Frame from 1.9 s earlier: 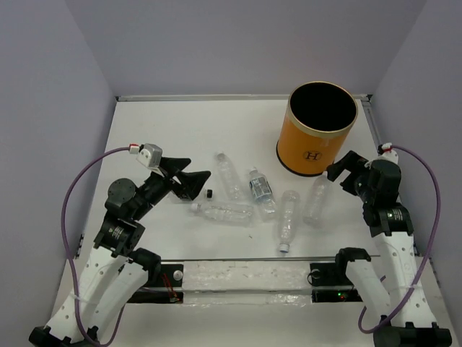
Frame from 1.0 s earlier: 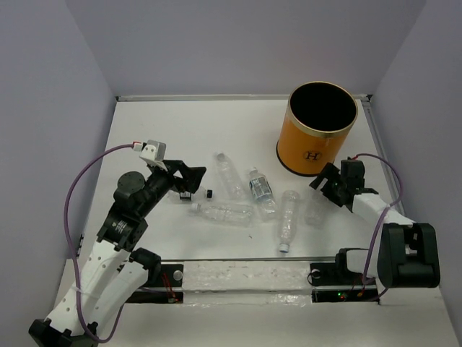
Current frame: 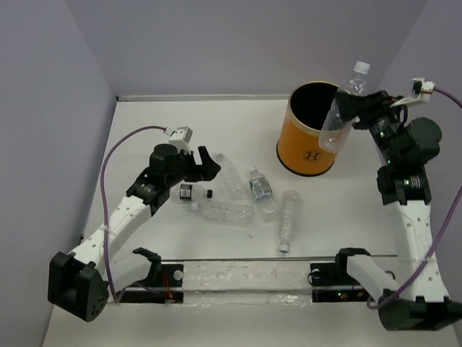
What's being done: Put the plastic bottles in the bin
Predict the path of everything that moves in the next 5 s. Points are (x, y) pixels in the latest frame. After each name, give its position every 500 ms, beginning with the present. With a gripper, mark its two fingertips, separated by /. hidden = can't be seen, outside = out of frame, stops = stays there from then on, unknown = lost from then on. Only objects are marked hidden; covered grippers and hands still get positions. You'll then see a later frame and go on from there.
clear bottle with white cap: (344, 109) (317, 122) (308, 130) (308, 132) (308, 132) (308, 132) hidden (308, 132) stops
clear bottle with white cap: (230, 176) (230, 176) (230, 176) (230, 176) (256, 121) (295, 90) hidden (316, 123) (316, 123) (316, 123) hidden
slim clear bottle with white cap: (288, 220) (288, 220) (288, 220) (288, 220) (287, 220) (288, 221) (290, 222) (294, 220) (312, 160) (330, 100) (325, 102)
robot's left gripper: (200, 167)/(220, 167) (209, 159)/(230, 155) (216, 165)/(237, 161) (221, 164)/(236, 162) (238, 108)/(257, 106) (276, 67)/(298, 66) (297, 82)/(324, 84) (270, 102)/(297, 107) (228, 167)/(252, 166) (241, 176)/(263, 175) (245, 183)/(266, 182)
robot's right gripper: (339, 90)/(352, 94) (320, 85)/(340, 89) (314, 97)/(336, 96) (292, 158)/(311, 158) (289, 192)/(307, 197) (283, 199)/(300, 205) (282, 198)/(298, 204) (288, 196)/(300, 199) (303, 153)/(315, 152) (339, 64)/(361, 66) (331, 68)/(354, 69)

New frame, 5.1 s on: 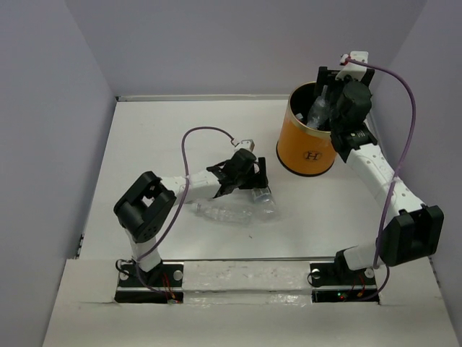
slim clear bottle with white cap: (321, 108) (309, 121) hidden hidden hidden hidden (302, 117) stops
clear bottle with blue label: (262, 193) (261, 192) (278, 162) (297, 128) (315, 95) (318, 109) (317, 112) stops
clear bottle with blue-and-white cap: (223, 212) (223, 212) (223, 212) (223, 212) (223, 212) (223, 212) (223, 212) (222, 212) (257, 174) (297, 131) (337, 88)
robot's left gripper: (246, 182)/(267, 182) (252, 182)/(271, 182) (257, 159)/(273, 159) (261, 68)/(281, 65) (300, 74)/(320, 75) (308, 76)/(336, 84) (203, 111)/(232, 110) (159, 161)/(185, 157) (149, 162)/(176, 155) (160, 167)/(183, 157) (167, 196)/(185, 180)
robot's right gripper: (325, 72)/(355, 74) (309, 105)/(333, 106) (302, 149)/(321, 147) (294, 182)/(309, 182) (288, 194)/(300, 194) (280, 198)/(293, 197) (237, 207)/(251, 194) (220, 214)/(231, 197) (220, 222)/(226, 209) (253, 112)/(269, 103) (333, 86)/(350, 89)

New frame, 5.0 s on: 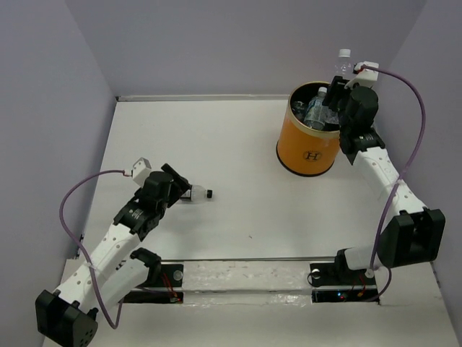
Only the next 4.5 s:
clear bottle with blue-and-white cap: (337, 88) (342, 103) (338, 119) stops
small bottle with black cap: (190, 193) (190, 193) (191, 189) (200, 155) (209, 122) (263, 85) (293, 78) (305, 107) (305, 115) (305, 115)
robot's left gripper: (167, 196)/(185, 180) (168, 200)/(185, 183) (173, 197)/(189, 180) (181, 190)/(191, 181) (200, 117)/(213, 109) (257, 74)/(274, 70) (288, 69)/(304, 67) (295, 84)/(319, 84) (280, 53)/(309, 56) (184, 123)/(212, 122)
robot's right gripper: (333, 86)/(350, 89) (337, 94)/(359, 101) (333, 93)/(357, 99) (311, 133)/(331, 135) (288, 190)/(301, 190) (276, 206)/(288, 205) (272, 211)/(283, 209) (271, 212)/(282, 209) (273, 205)/(285, 201) (285, 176)/(286, 174)

